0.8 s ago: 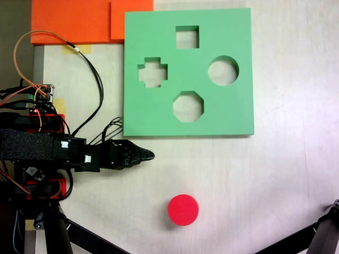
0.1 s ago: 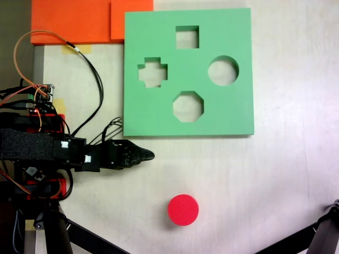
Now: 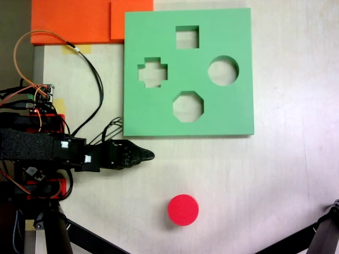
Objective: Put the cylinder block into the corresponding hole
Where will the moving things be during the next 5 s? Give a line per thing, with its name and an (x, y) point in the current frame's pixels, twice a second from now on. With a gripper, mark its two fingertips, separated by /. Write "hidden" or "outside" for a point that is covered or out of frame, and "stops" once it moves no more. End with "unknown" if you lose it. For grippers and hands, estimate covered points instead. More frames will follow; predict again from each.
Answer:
red cylinder block: (183, 210) (183, 210) (183, 210) (183, 210) (183, 210) (183, 210) (188, 210) (193, 211) (198, 174) (204, 111) (211, 72)
gripper: (150, 157)/(129, 156) (151, 159)/(130, 157) (157, 175)/(155, 156) (144, 197)/(146, 163) (161, 208)/(160, 171) (180, 224)/(183, 185) (192, 234)/(198, 195) (204, 228)/(208, 203) (198, 223)/(206, 198) (213, 118)/(207, 100) (234, 67)/(220, 58)

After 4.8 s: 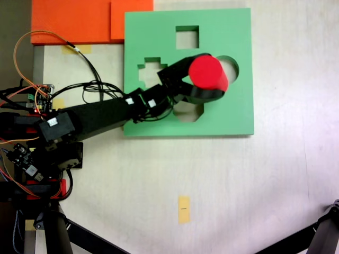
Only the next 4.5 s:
red cylinder block: (208, 74) (214, 69) (221, 64) (223, 63) (224, 66) stops
gripper: (227, 75)/(215, 64) (240, 62)/(223, 55) (245, 58)/(228, 52) (244, 61)/(226, 56) (236, 72)/(208, 60) (181, 101)/(173, 105) (157, 136)/(139, 140) (150, 146)/(129, 148) (150, 157)/(130, 155) (151, 157)/(130, 155)

